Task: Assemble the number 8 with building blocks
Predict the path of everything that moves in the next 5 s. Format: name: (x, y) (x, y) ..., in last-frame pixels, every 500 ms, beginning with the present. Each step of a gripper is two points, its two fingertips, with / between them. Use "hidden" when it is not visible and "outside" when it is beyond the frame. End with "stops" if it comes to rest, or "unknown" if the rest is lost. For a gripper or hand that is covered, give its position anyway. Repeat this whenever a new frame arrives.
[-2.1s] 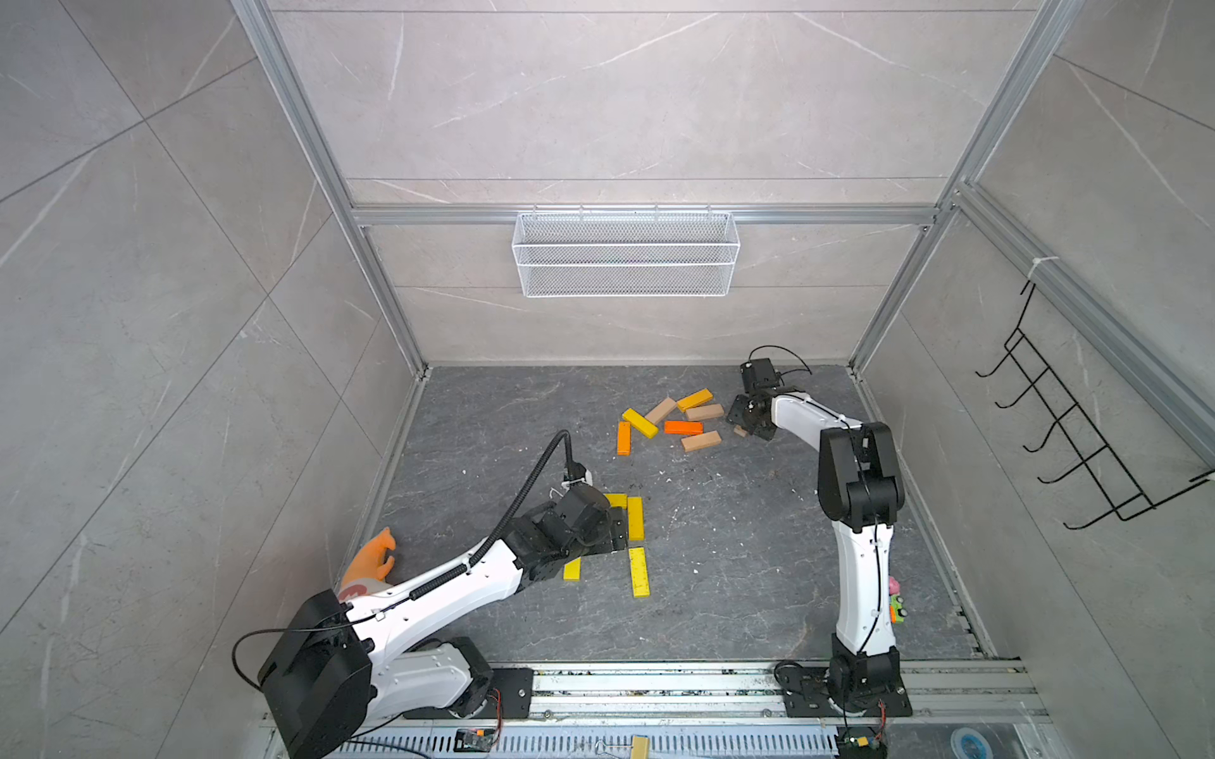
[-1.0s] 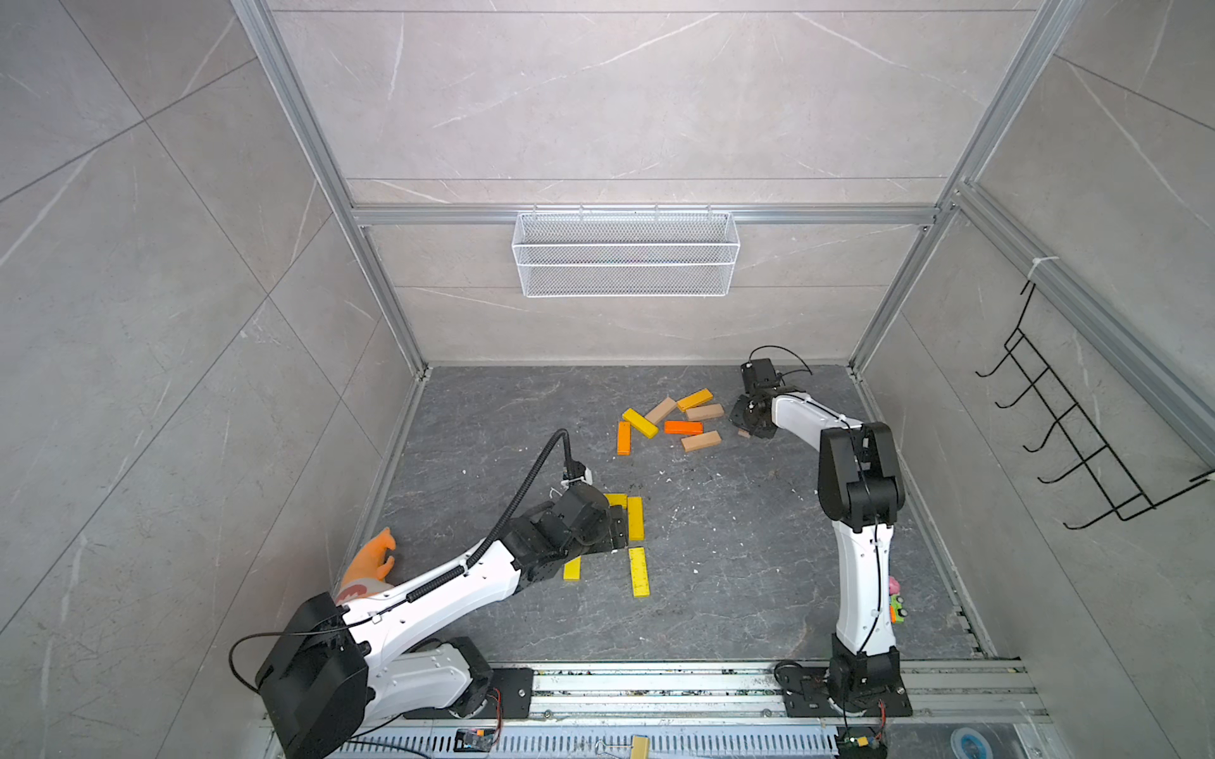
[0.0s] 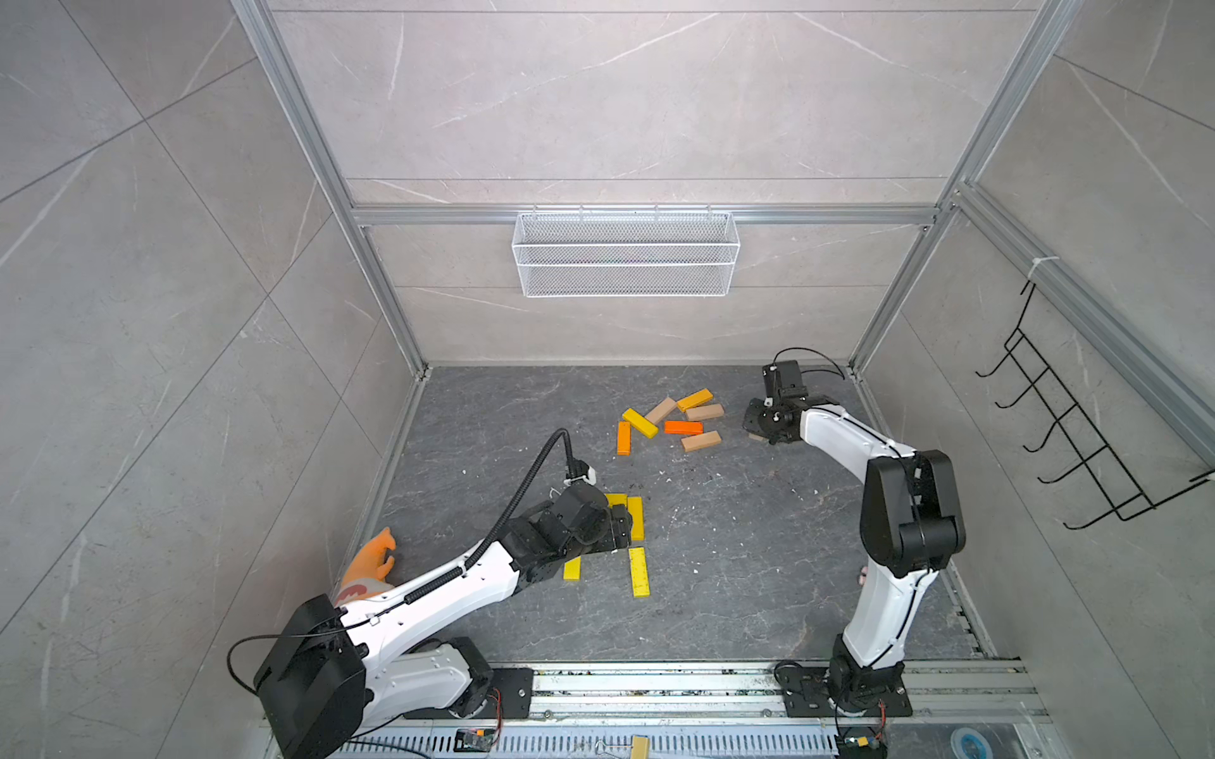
tan wooden block: (759, 435) (741, 436) (723, 438) (700, 466) (665, 522) (623, 570) (600, 581) stops
robot's left gripper: (589, 525)/(630, 519) (587, 527)/(628, 520) (584, 526)/(625, 519) (560, 528)/(605, 520) (520, 527)/(568, 511) (506, 549)/(549, 525) (509, 553)/(551, 528) stops
robot's right gripper: (751, 421)/(765, 425) (738, 428)/(752, 431) (719, 437)/(733, 438) (696, 477)/(710, 475) (665, 533)/(678, 525) (622, 584)/(631, 570) (607, 594)/(614, 578) (605, 592)/(610, 576) (606, 595)/(614, 568) stops

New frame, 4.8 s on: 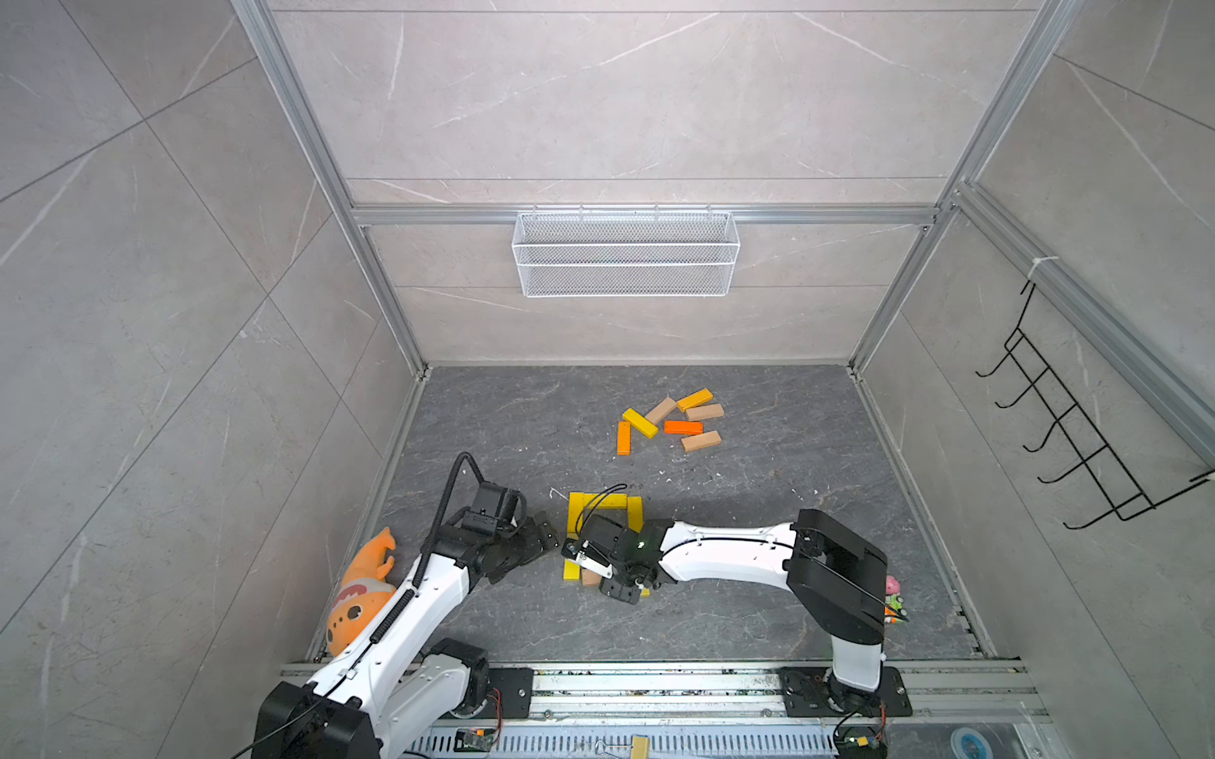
robot's left gripper: (516, 559)/(557, 535) (516, 557)/(557, 533) (518, 557)/(558, 533) (527, 557)/(564, 535) (537, 560)/(570, 541) (540, 558)/(573, 540) (540, 558)/(573, 540) (541, 559)/(574, 541) stops
robot's right gripper: (613, 586)/(621, 561) (608, 591)/(615, 568) (606, 591)/(614, 563) (623, 574)/(641, 559) (629, 581)/(647, 575) (633, 583)/(651, 578) (631, 581)/(648, 578) (632, 575)/(647, 574) (631, 569)/(651, 567) (625, 560)/(647, 559) (628, 557)/(644, 557)

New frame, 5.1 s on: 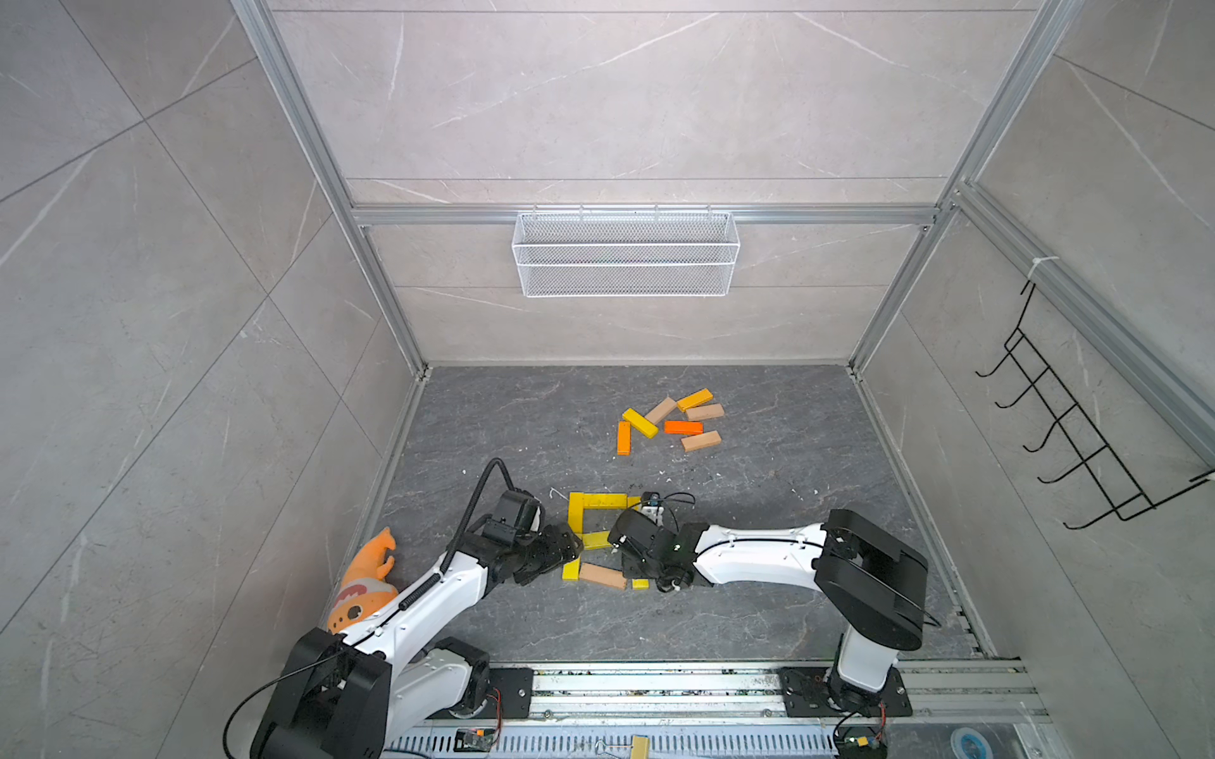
robot's right gripper: (629, 556)/(645, 556) (633, 553)/(649, 554) (629, 554)/(644, 555) (628, 553)/(644, 554) (627, 552)/(649, 554) (629, 554)/(651, 557) (624, 556)/(645, 559) (628, 554)/(649, 558) (622, 560)/(636, 559) (598, 560)/(603, 559) (587, 560)/(591, 559)

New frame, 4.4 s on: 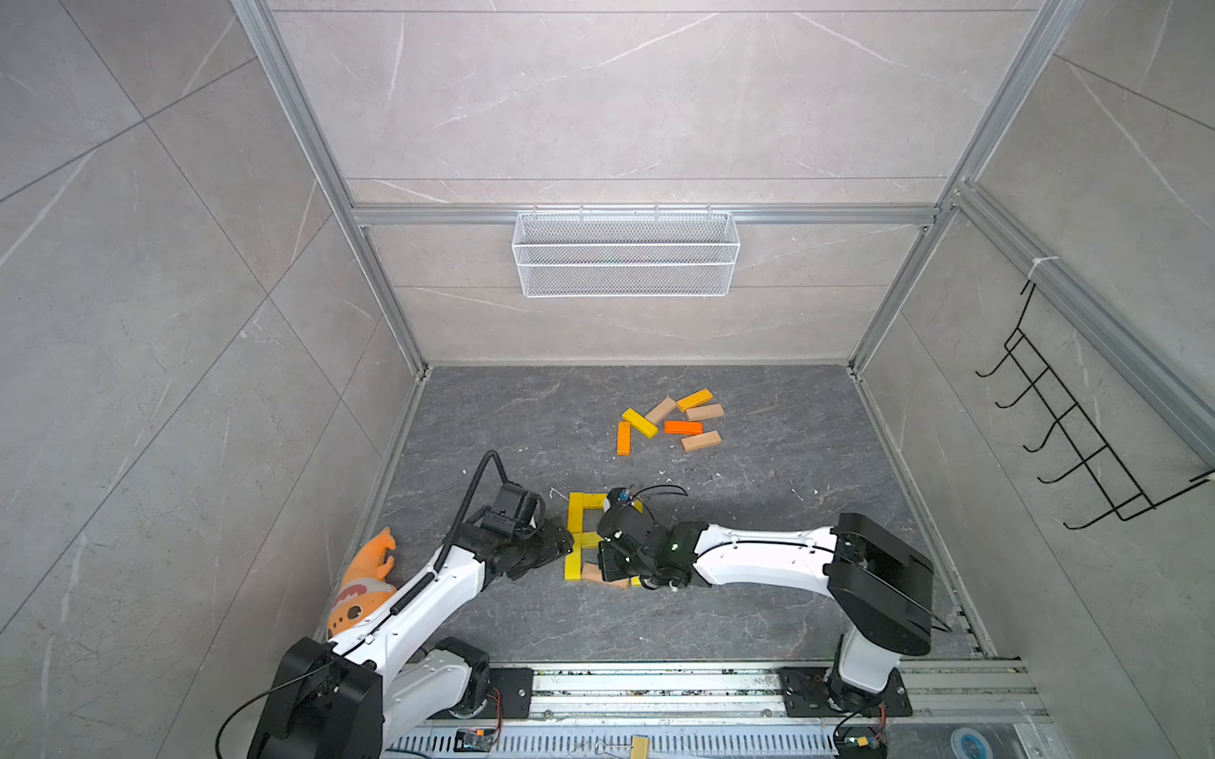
robot's left gripper: (538, 557)/(572, 540) (539, 558)/(573, 541) (540, 558)/(573, 541) (540, 558)/(573, 541) (541, 558)/(574, 541) (542, 559)/(575, 542) (542, 559)/(575, 542) (549, 536)/(582, 522) (559, 537)/(591, 523) stops
robot's right gripper: (600, 557)/(606, 556) (589, 560)/(593, 560) (584, 560)/(588, 560) (581, 562)/(585, 561) (582, 561)/(586, 560) (582, 562)/(586, 561) (582, 559)/(586, 559) (617, 516)/(625, 514) (645, 524)/(653, 523) (652, 528)/(660, 526) (655, 531)/(664, 530)

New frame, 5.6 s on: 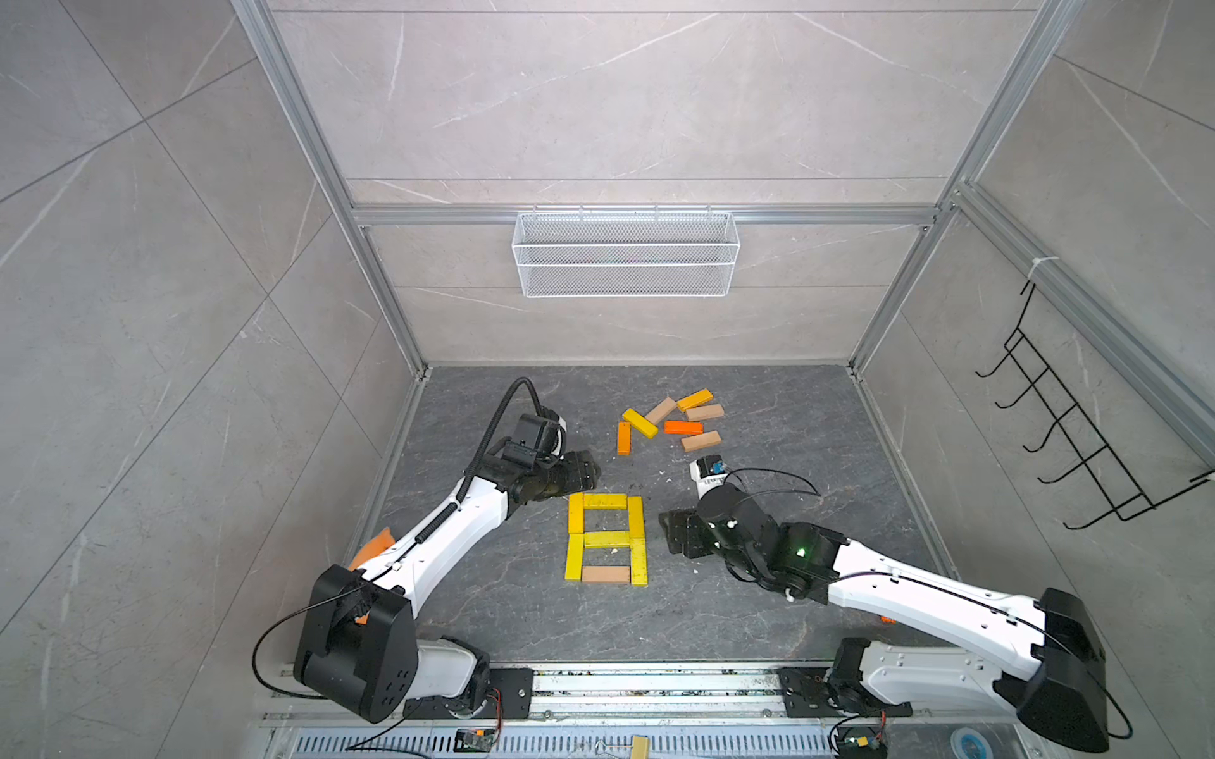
orange block: (623, 438) (623, 438) (623, 438) (625, 440) (628, 442) (650, 457) (667, 501) (672, 516) stops
robot's left gripper: (567, 480)/(600, 472) (597, 440)/(629, 438) (611, 429)/(636, 428) (612, 434)/(633, 434) (620, 436)/(632, 438) (641, 448)/(654, 449) (664, 498)/(678, 497) (664, 512)/(677, 511) (664, 515)/(677, 513) (659, 515)/(681, 513) (652, 487)/(675, 485)
robot's right gripper: (661, 517)/(700, 510) (684, 524)/(733, 515) (695, 527)/(743, 519) (700, 531)/(748, 524) (702, 533)/(750, 526) (723, 540)/(772, 532) (743, 545)/(792, 537) stops

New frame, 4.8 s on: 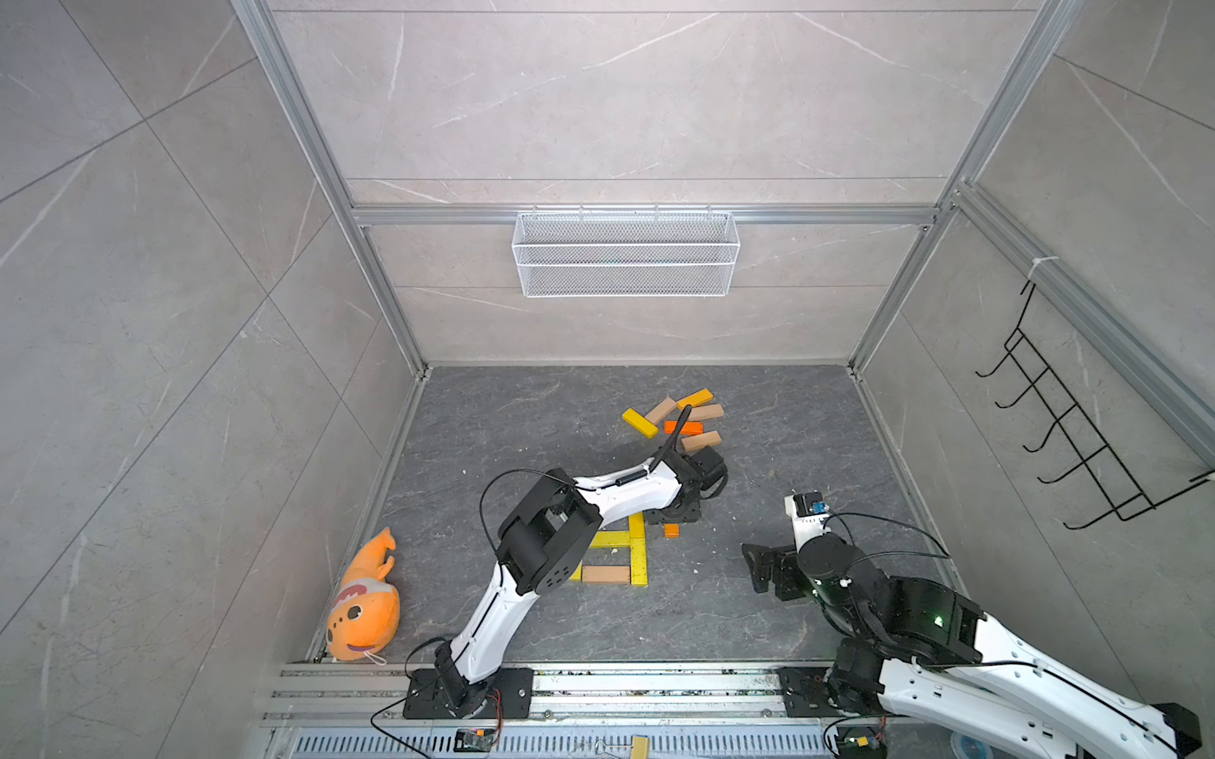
yellow block: (640, 423) hidden (640, 423) (640, 423) (640, 423) (637, 425) (628, 432) (620, 438) (625, 444) (643, 452) (684, 460)
robot's left gripper: (656, 512)/(680, 510) (627, 435)/(652, 430) (612, 435)/(637, 426) (621, 425)/(644, 413) (623, 421)/(642, 410) (625, 420)/(639, 412) (622, 422)/(636, 419) (612, 433)/(630, 435) (615, 440)/(627, 443) (640, 457)/(651, 465) (678, 459)/(687, 469)

